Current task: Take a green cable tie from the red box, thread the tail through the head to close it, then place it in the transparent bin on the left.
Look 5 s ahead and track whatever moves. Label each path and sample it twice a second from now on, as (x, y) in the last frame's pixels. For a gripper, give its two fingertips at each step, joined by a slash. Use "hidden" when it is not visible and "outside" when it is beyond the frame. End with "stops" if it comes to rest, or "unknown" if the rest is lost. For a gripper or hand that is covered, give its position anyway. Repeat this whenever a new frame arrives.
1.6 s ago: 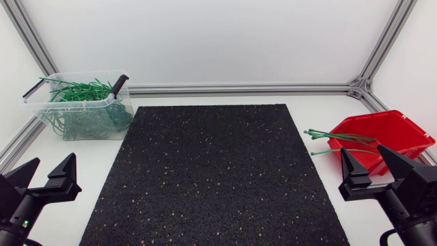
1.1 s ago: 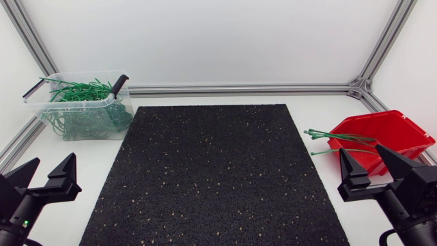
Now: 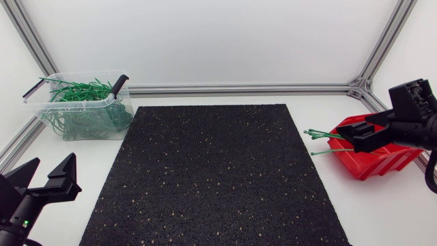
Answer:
green cable tie: (345, 150) (345, 150) (345, 150) (345, 150) (345, 151) (350, 149) (347, 148) (323, 164) (282, 178) (243, 183) (229, 181)
robot's left gripper: (41, 160)/(79, 155) (41, 160)/(79, 155) (41, 160)/(79, 155) (41, 160)/(79, 155) (41, 160)/(79, 155) (41, 160)/(79, 155) (42, 160)/(81, 155) (44, 160)/(82, 156) (52, 156)/(90, 155) (74, 144)/(104, 145) (118, 120)/(135, 122)
robot's right gripper: (332, 130)/(363, 119) (338, 152)/(353, 124) (333, 164)/(339, 137) (324, 163)/(326, 144) (326, 155)/(327, 148) (328, 150)/(329, 149) (336, 112)/(336, 112) (300, 114)/(300, 114) (247, 146)/(247, 146) (215, 156)/(215, 156) (205, 142)/(205, 142)

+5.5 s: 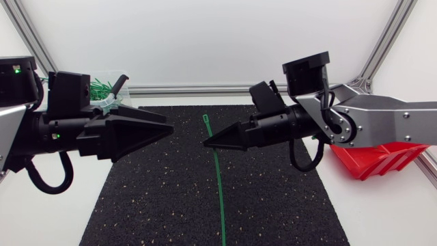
green cable tie: (219, 180) (219, 174) (218, 175) (218, 176) (219, 175) (215, 176) (205, 175) (190, 171) (175, 169) (170, 172) (168, 175)
robot's left gripper: (167, 120)/(174, 132) (199, 122)/(206, 132) (209, 121)/(216, 126) (211, 119)/(215, 121) (211, 119)/(213, 119) (214, 120)/(214, 120) (213, 122)/(213, 122) (188, 106)/(188, 106) (172, 100)/(172, 100) (167, 105)/(167, 105) (170, 109)/(170, 109)
robot's right gripper: (201, 144)/(201, 144) (201, 139)/(201, 139) (200, 140)/(200, 140) (200, 142)/(200, 142) (202, 140)/(202, 140) (201, 140)/(201, 140) (198, 143)/(198, 143) (209, 169)/(214, 155) (223, 161)/(231, 135) (217, 126)/(223, 92) (197, 147)/(187, 113)

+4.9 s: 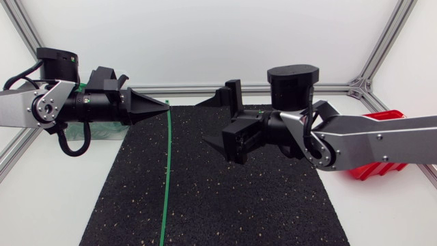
green cable tie: (168, 175) (169, 178) (170, 179) (172, 180) (176, 182) (182, 180) (187, 182) (193, 192) (202, 192) (199, 184) (196, 175)
robot's left gripper: (170, 109)/(170, 109) (172, 113)/(172, 113) (173, 115)/(173, 115) (177, 117)/(177, 117) (180, 120)/(180, 120) (179, 118)/(179, 118) (183, 124)/(183, 124) (185, 132)/(185, 132) (191, 122)/(191, 122) (195, 126)/(195, 126) (184, 128)/(184, 128)
robot's right gripper: (201, 139)/(195, 103) (178, 183)/(160, 156) (176, 224)/(152, 203) (171, 238)/(155, 228) (163, 238)/(161, 237) (165, 219)/(164, 219) (180, 224)/(180, 224) (188, 243)/(188, 243) (206, 230)/(206, 230) (180, 159)/(180, 159) (180, 162)/(180, 162)

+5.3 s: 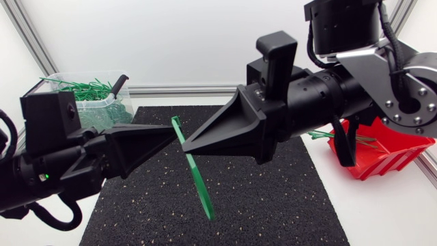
green cable tie: (195, 170) (196, 172) (197, 173) (199, 178) (192, 176) (189, 177) (188, 178) (191, 183) (172, 151) (123, 90) (75, 67)
robot's left gripper: (182, 132)/(182, 132) (181, 131)/(181, 131) (184, 135)/(185, 135) (193, 155)/(193, 155) (186, 152)/(186, 153) (182, 160)/(182, 161) (185, 162)/(185, 162) (188, 166)/(188, 167) (203, 186)/(203, 186) (120, 78)/(121, 78) (57, 49)/(57, 49)
robot's right gripper: (179, 150)/(179, 150) (183, 144)/(183, 144) (182, 145)/(182, 145) (181, 143)/(181, 143) (188, 97)/(199, 133) (184, 111)/(191, 128) (167, 147)/(175, 155) (177, 144)/(178, 145) (174, 136)/(174, 136) (197, 122)/(217, 127) (211, 123)/(234, 121)

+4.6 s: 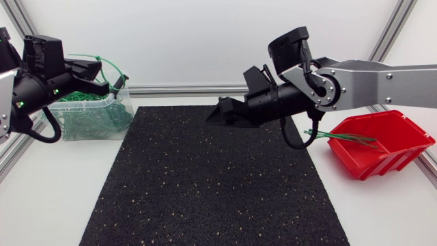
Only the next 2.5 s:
green cable tie: (104, 70) (68, 66) (71, 87) stops
robot's left gripper: (102, 64)/(103, 64) (61, 61)/(62, 61) (52, 89)/(80, 86) (39, 102)/(75, 100) (40, 127)/(80, 127) (41, 141)/(82, 142)
robot's right gripper: (200, 122)/(222, 125) (213, 124)/(237, 121) (254, 122)/(279, 115) (310, 123)/(340, 116) (334, 131)/(371, 125) (340, 140)/(380, 136)

